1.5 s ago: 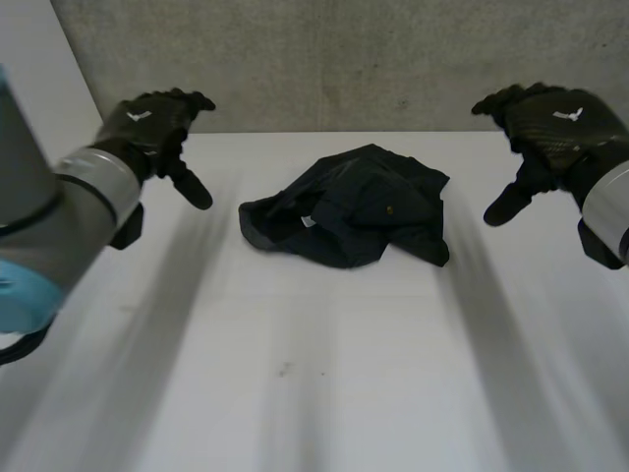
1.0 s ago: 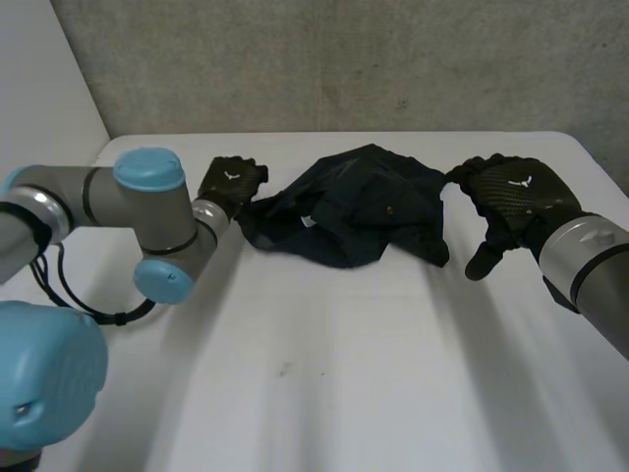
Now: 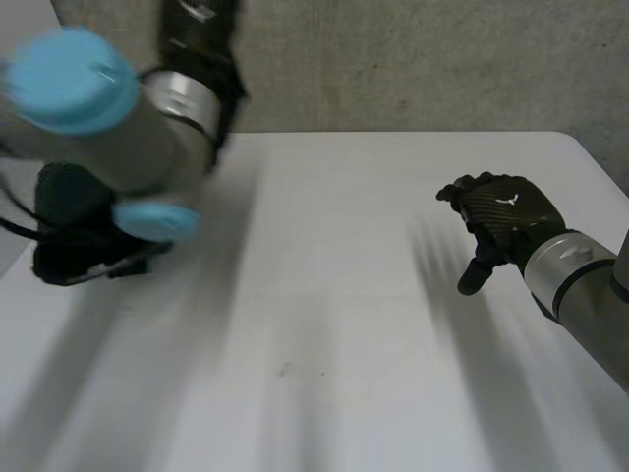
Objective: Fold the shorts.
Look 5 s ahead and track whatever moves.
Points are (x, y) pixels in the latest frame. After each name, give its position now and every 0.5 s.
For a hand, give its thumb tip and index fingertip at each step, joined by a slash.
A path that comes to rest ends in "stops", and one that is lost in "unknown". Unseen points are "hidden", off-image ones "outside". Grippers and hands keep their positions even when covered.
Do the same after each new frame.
dark green shorts: (133, 187) (214, 231) (295, 275) (295, 272) (308, 266) (362, 251) (358, 242) (340, 198) (335, 225) (328, 318) (328, 318)
left robot hand: (242, 96)/(238, 44) (255, 154)/(266, 103) (267, 212)/(294, 161) (213, 248)/(235, 183) (169, 279)/(188, 201) (182, 287)/(204, 213) (217, 264)/(241, 219) (106, 111)/(130, 85) (83, 93)/(103, 58) (199, 283)/(218, 203) (194, 319)/(214, 264)
right robot hand: (464, 289)/(438, 197) (462, 296)/(434, 205) (460, 303)/(429, 213) (441, 295)/(421, 229) (436, 272)/(424, 218) (466, 229)/(447, 159) (434, 294)/(415, 249) (531, 116)/(512, 93) (557, 81)/(533, 46) (439, 279)/(419, 198) (407, 339)/(382, 269)

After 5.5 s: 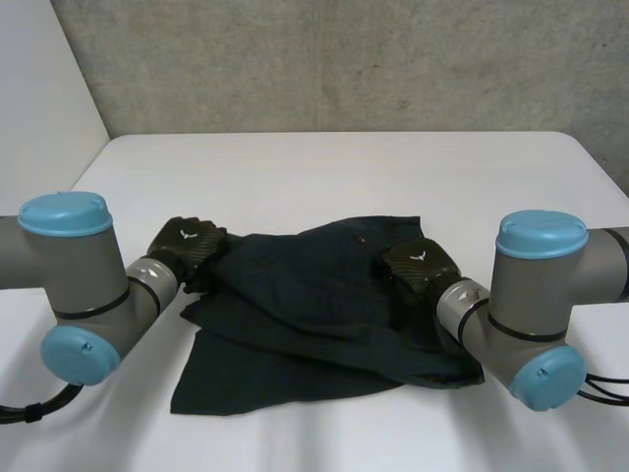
dark green shorts: (324, 316) (322, 305) (310, 138) (298, 197) (295, 270) (296, 283) (297, 293) (297, 293) (298, 292) (306, 289) (308, 289)
left robot hand: (204, 287)/(224, 254) (200, 229)/(213, 197) outside (34, 29)/(64, 10) (191, 114)/(195, 43) (198, 289)/(210, 202) (204, 436)/(223, 346) (206, 464)/(228, 412) (206, 444)/(227, 396) (166, 381)/(187, 334) (154, 363)/(177, 308)
right robot hand: (397, 323)/(381, 269) (409, 251)/(393, 214) outside (550, 49)/(526, 20) (426, 151)/(413, 69) (442, 248)/(413, 178) (453, 320)/(415, 266) (441, 299)/(417, 268) (444, 296)/(420, 267) (468, 313)/(446, 287) (468, 325)/(448, 296)

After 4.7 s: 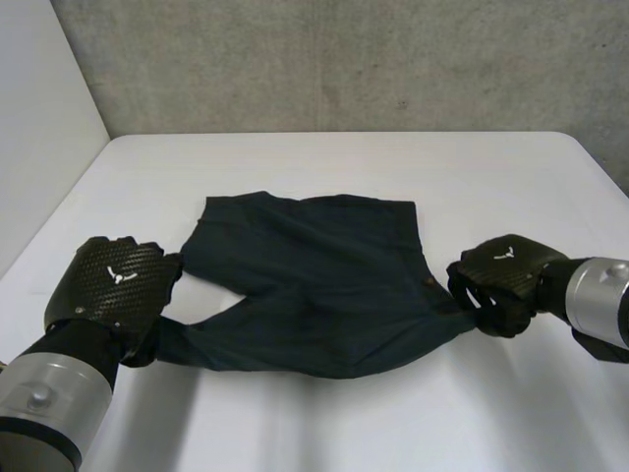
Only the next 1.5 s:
dark green shorts: (310, 287) (306, 291) (303, 294) (301, 297)
left robot hand: (149, 356)/(171, 310) (157, 368)/(181, 306) (165, 380)/(190, 303) (171, 389)/(198, 300)
right robot hand: (478, 320)/(457, 295) (461, 328)/(442, 297) (444, 337)/(427, 299) (430, 344)/(415, 300)

